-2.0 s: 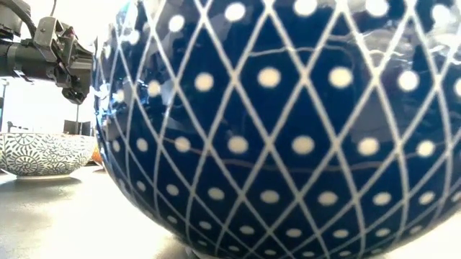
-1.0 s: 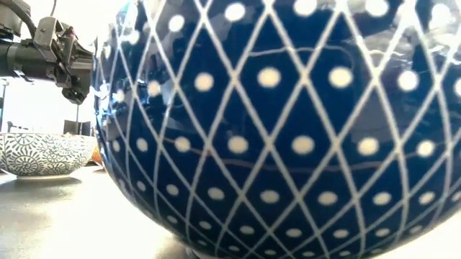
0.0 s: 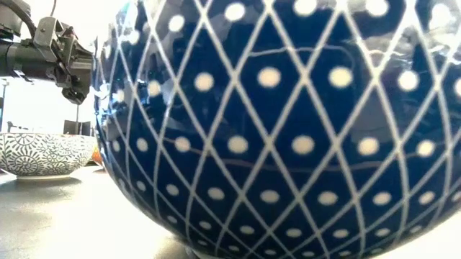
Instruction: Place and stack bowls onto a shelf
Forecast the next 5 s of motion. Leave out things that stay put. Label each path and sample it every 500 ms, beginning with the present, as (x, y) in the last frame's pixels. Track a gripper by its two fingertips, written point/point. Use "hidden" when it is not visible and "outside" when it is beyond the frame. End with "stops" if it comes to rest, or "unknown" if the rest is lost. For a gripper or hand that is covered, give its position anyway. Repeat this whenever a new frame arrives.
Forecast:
black robot gripper: (124, 65)/(121, 78) (124, 65)/(121, 78) (124, 64)/(121, 77) (127, 45)/(122, 66) (127, 42)/(123, 66) (129, 39)/(124, 65) (135, 42)/(129, 63) (143, 49)/(133, 70) (149, 52)/(137, 71) (166, 49)/(151, 66) (175, 56)/(158, 72)

